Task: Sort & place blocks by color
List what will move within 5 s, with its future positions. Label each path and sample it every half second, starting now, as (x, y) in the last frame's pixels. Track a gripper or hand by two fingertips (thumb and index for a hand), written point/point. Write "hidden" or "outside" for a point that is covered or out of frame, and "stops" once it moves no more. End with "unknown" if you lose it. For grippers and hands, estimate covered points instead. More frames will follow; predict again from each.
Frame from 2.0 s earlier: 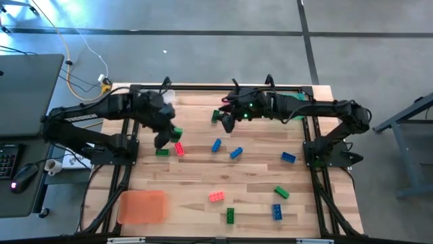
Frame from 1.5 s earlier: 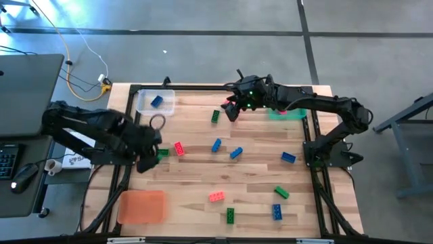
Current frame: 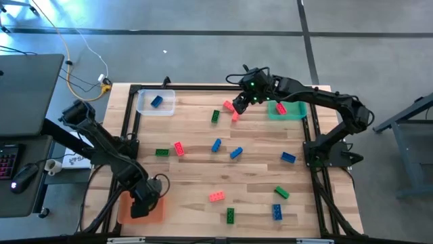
red block: (235, 115) (235, 115) (235, 115) (235, 115) hidden hidden hidden hidden (248, 102) (259, 100) hidden
human hand: outside outside outside (267, 242)/(251, 241) (260, 239)/(244, 238) (257, 237)/(242, 236) (260, 238)/(245, 237) outside outside outside outside
robot's left gripper: (142, 200)/(142, 208) (150, 183)/(151, 190) (161, 149)/(163, 155) (161, 149)/(163, 155) (161, 149)/(163, 155) (161, 149)/(163, 155) (161, 149)/(163, 155) (161, 146)/(163, 152) (162, 141)/(165, 147) stops
robot's right gripper: (234, 101)/(240, 95) (234, 108)/(236, 100) (237, 111)/(234, 102) (238, 117)/(233, 110) (238, 119)/(233, 113) (238, 120)/(232, 114) (236, 118)/(232, 114) (236, 115)/(234, 111) (239, 104)/(240, 99) (253, 96)/(255, 91) (270, 93)/(274, 90)

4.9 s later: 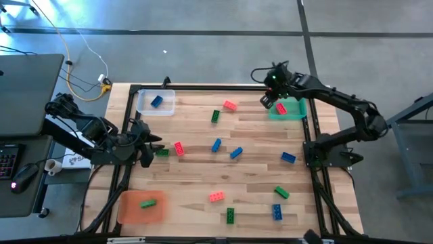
robot's left gripper: (162, 139)/(165, 146) (162, 132)/(166, 141) (169, 127)/(174, 137) (188, 123)/(194, 130) (204, 127)/(210, 133) (209, 124)/(215, 130) (210, 135)/(218, 140) (213, 139)/(220, 144) (211, 143)/(218, 149) (214, 146)/(216, 148) (204, 120)/(206, 122)
robot's right gripper: (268, 93)/(271, 89) (276, 97)/(281, 95) (281, 100)/(287, 98) (280, 99)/(288, 96) (275, 91)/(283, 88) (275, 90)/(283, 88) (276, 91)/(284, 88) (276, 91)/(284, 88) (276, 91)/(284, 88) (276, 91)/(284, 88) (263, 90)/(270, 87)

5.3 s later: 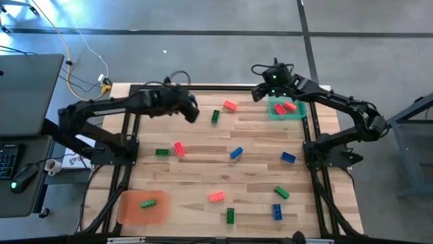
robot's left gripper: (187, 101)/(189, 102) (164, 93)/(166, 94) (163, 98)/(165, 99) (162, 104)/(165, 105) (161, 102)/(165, 105) (161, 103)/(167, 108) (161, 96)/(167, 101) (159, 89)/(166, 93) stops
robot's right gripper: (253, 89)/(260, 85) (240, 83)/(246, 79) (239, 81)/(244, 77) (240, 85)/(246, 82) (240, 92)/(246, 88) (237, 94)/(244, 90) (236, 84)/(242, 80) (238, 74)/(244, 69) (233, 85)/(239, 80) (228, 93)/(234, 89) (228, 102)/(233, 96)

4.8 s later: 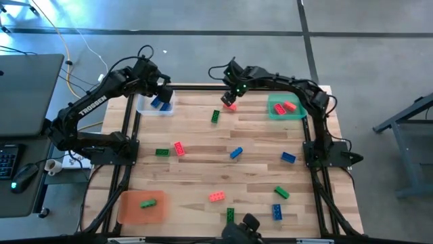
red block: (230, 105) (230, 106) (231, 106) (232, 105) (233, 103) hidden hidden hidden hidden (284, 106) (284, 105)
robot's left gripper: (160, 90)/(167, 93) (161, 88)/(168, 91) (161, 88)/(168, 91) (161, 88)/(168, 91) (161, 88)/(168, 91) (162, 88)/(168, 92) (165, 92)/(171, 96) (166, 93)/(172, 98) (169, 96)/(174, 101) (167, 106)/(171, 113) (159, 116)/(163, 124)
robot's right gripper: (227, 99)/(233, 94) (227, 105)/(232, 100) (229, 110)/(234, 104) (232, 110)/(234, 107) (234, 109)/(237, 106) (245, 104)/(249, 101) (266, 109)/(270, 105) (281, 109)/(286, 107) (280, 105)/(284, 104) (278, 104)/(286, 104) (275, 100)/(283, 100)

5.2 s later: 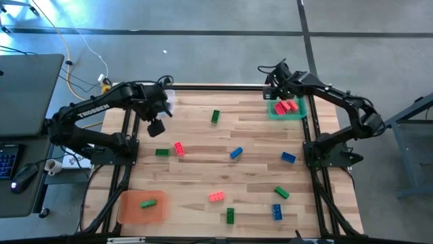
robot's left gripper: (156, 118)/(160, 128) (159, 128)/(160, 139) (171, 136)/(171, 147) (166, 145)/(167, 156) (162, 149)/(163, 159) (161, 146)/(162, 157) (162, 148)/(164, 158) (164, 152)/(165, 156) (163, 161)/(164, 165) (145, 179)/(146, 183) (135, 196)/(136, 201)
robot's right gripper: (273, 96)/(280, 95) (269, 87)/(277, 86) (268, 80)/(275, 78) (268, 79)/(275, 77) (267, 80)/(274, 77) (267, 80)/(274, 78) (266, 81)/(273, 78) stops

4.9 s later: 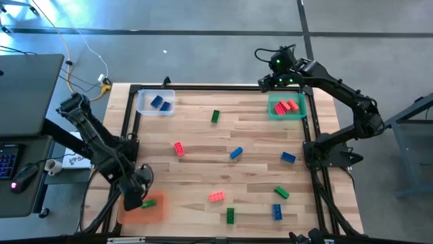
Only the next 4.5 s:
robot's left gripper: (135, 193)/(136, 197) (137, 197)/(138, 202) (135, 194)/(136, 199) (135, 196)/(135, 204) (134, 196)/(134, 206) (135, 199)/(135, 210) (145, 192)/(145, 203) (153, 184)/(153, 195) (168, 172)/(169, 184) (172, 168)/(172, 180)
robot's right gripper: (264, 82)/(271, 79) (261, 85)/(268, 82) (254, 94)/(260, 91) (245, 112)/(252, 109) (254, 147)/(260, 143) (265, 175)/(272, 171) (271, 193)/(279, 189) (277, 210)/(289, 207) (274, 214)/(285, 211) (272, 216)/(283, 213)

